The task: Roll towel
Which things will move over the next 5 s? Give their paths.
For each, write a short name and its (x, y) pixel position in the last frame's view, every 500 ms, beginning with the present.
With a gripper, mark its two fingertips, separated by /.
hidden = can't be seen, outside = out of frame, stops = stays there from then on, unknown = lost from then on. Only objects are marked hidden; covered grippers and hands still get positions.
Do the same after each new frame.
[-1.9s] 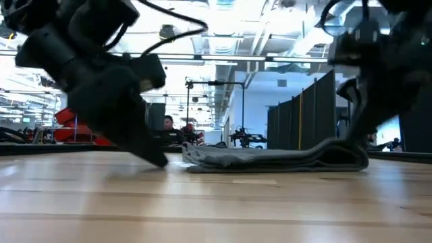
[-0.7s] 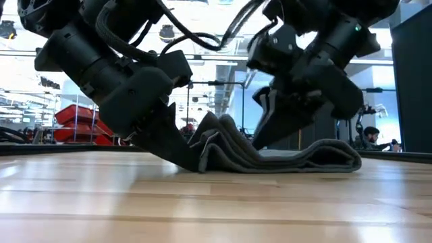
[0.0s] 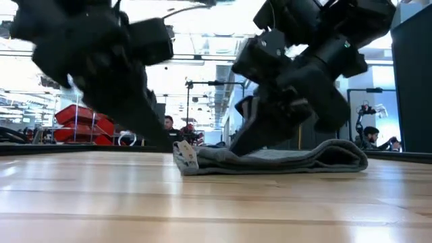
grey folded towel: (271, 160) (273, 160) (272, 160) (273, 159) (275, 157) (277, 156) (276, 156) (271, 149) (267, 140) (269, 157) (270, 158)
left gripper: (170, 150)/(174, 145) (190, 172)/(194, 166) (184, 131)/(188, 127) (186, 127)/(189, 123) (191, 147)/(194, 143) (196, 167)/(199, 162) (194, 168)/(197, 163) (186, 170)/(189, 164) (184, 170)/(188, 165) (186, 171)/(190, 165) (189, 171)/(192, 165)
right gripper: (236, 156)/(229, 151) (225, 154)/(217, 149) (241, 138)/(234, 132) (242, 139)/(236, 130) (233, 152)/(230, 138) (223, 165)/(223, 146) (214, 154)/(212, 142) (200, 125)/(199, 118) (189, 101)/(188, 95) (188, 153)/(185, 148) (196, 160)/(192, 154)

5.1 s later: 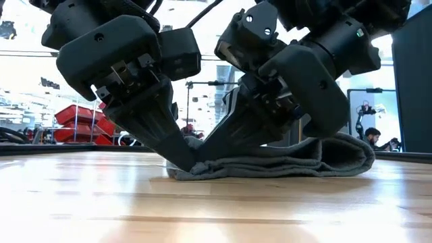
grey folded towel: (271, 159) (271, 160) (271, 160) (271, 161) (270, 160) (273, 166) (271, 167) (266, 168) (268, 170) (244, 169) (230, 168)
left gripper: (190, 171)/(193, 165) (202, 146)/(196, 153) (206, 144)/(192, 149) (202, 160)/(190, 163) (189, 165)/(178, 170) (183, 165)/(171, 171) (177, 167)/(165, 172) (165, 169)/(155, 175) (163, 166)/(153, 172) (138, 134)/(129, 135) (170, 138)/(159, 138)
right gripper: (198, 161)/(194, 155) (210, 166)/(203, 159) (212, 167)/(204, 160) (216, 165)/(208, 158) (277, 127)/(263, 121) (344, 160)/(332, 157) (362, 163)/(351, 159) (368, 140)/(361, 135) (387, 167)/(376, 162) (341, 149)/(333, 145) (315, 155)/(303, 152)

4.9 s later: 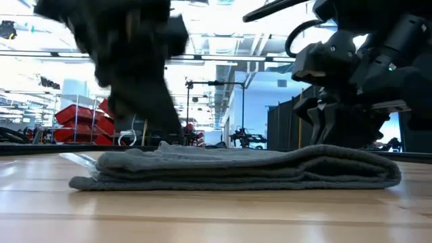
grey folded towel: (236, 169) (214, 167) (196, 165) (193, 164) (188, 164) (191, 164) (229, 166) (233, 167) (237, 168) (243, 170) (215, 171)
left gripper: (175, 132)/(164, 132) (154, 153)/(145, 153) (140, 151)/(131, 151) (139, 141)/(134, 138) (125, 147)/(127, 144) (110, 153)/(116, 151) (111, 147)/(117, 145) (133, 150)/(140, 146) (142, 153)/(151, 149) (125, 156)/(134, 153) (88, 162)/(101, 159)
right gripper: (322, 155)/(311, 153) (294, 154)/(284, 150) (283, 153)/(273, 150) (281, 153)/(272, 151) (281, 153)/(272, 151) (284, 150)/(276, 147) (284, 138)/(278, 134) (232, 152)/(222, 147) (200, 161)/(189, 156) (194, 157)/(186, 151) (184, 148)/(178, 143)

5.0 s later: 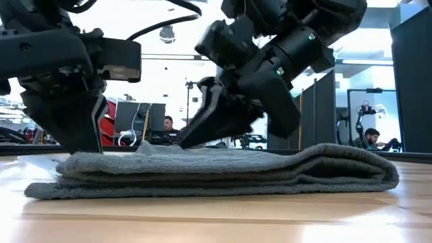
grey folded towel: (215, 171) (184, 171) (180, 171) (178, 172) (188, 172) (188, 172) (170, 172) (167, 173) (162, 171) (206, 168) (251, 165)
left gripper: (88, 162)/(101, 159) (88, 158)/(103, 155) (87, 158)/(103, 154) (86, 158)/(102, 154) (86, 159)/(103, 155) (86, 158)/(102, 155) (103, 151)/(114, 148) (122, 165)/(130, 163) (76, 158)/(88, 155) (100, 159)/(108, 156) (124, 160)/(128, 157)
right gripper: (184, 148)/(178, 143) (143, 163)/(133, 157) (137, 163)/(128, 158) (131, 163)/(123, 157) (132, 158)/(126, 154) (151, 164)/(145, 159) (139, 168)/(132, 163) (138, 168)/(132, 163) (142, 163)/(136, 158) (206, 163)/(197, 158) (269, 163)/(258, 159)

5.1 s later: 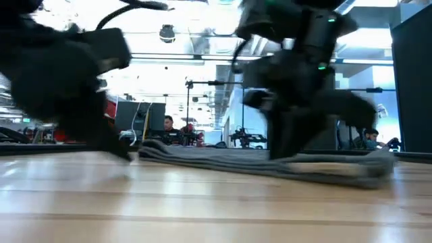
grey folded towel: (260, 164) (264, 164) (271, 163) (277, 162) (277, 162) (272, 162) (260, 162) (259, 162) (253, 163) (247, 163) (240, 164)
left gripper: (128, 161)/(132, 157) (142, 158)/(148, 155) (149, 145)/(155, 143) (148, 134)/(152, 132) (147, 146)/(154, 144) (140, 151)/(147, 148) (120, 149)/(127, 146) (111, 148)/(118, 145) (118, 131)/(123, 126) (125, 113)/(128, 108) (93, 142)/(99, 138)
right gripper: (281, 163)/(271, 159) (311, 168)/(299, 165) (338, 163)/(326, 159) (348, 152)/(339, 149) (342, 157)/(335, 154) (335, 152)/(329, 149) (331, 130)/(326, 126) (337, 155)/(331, 152) (325, 147)/(319, 143) (314, 140)/(306, 134) (302, 156)/(295, 152)

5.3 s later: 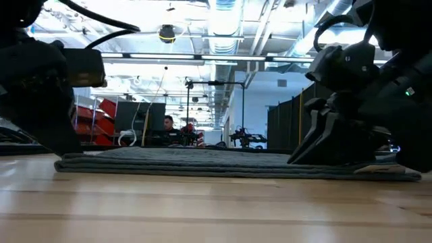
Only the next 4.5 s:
grey folded towel: (236, 164) (227, 164) (227, 163) (227, 163) (227, 163) (227, 163) (226, 163) (223, 163) (214, 163) (205, 163)
left gripper: (74, 159)/(82, 155) (67, 150)/(78, 147) (96, 136)/(89, 139) (95, 138)/(90, 139) (96, 138)/(90, 139) (96, 138)/(91, 139) (98, 138)/(92, 139) (107, 147)/(100, 148) (90, 138)/(87, 136) (65, 124)/(70, 119)
right gripper: (296, 166)/(288, 163) (347, 111)/(340, 106) (411, 163)/(399, 156) (400, 155)/(388, 144) (391, 148)/(379, 138) (382, 151)/(370, 144) (378, 164)/(365, 157) (375, 167)/(361, 161) stops

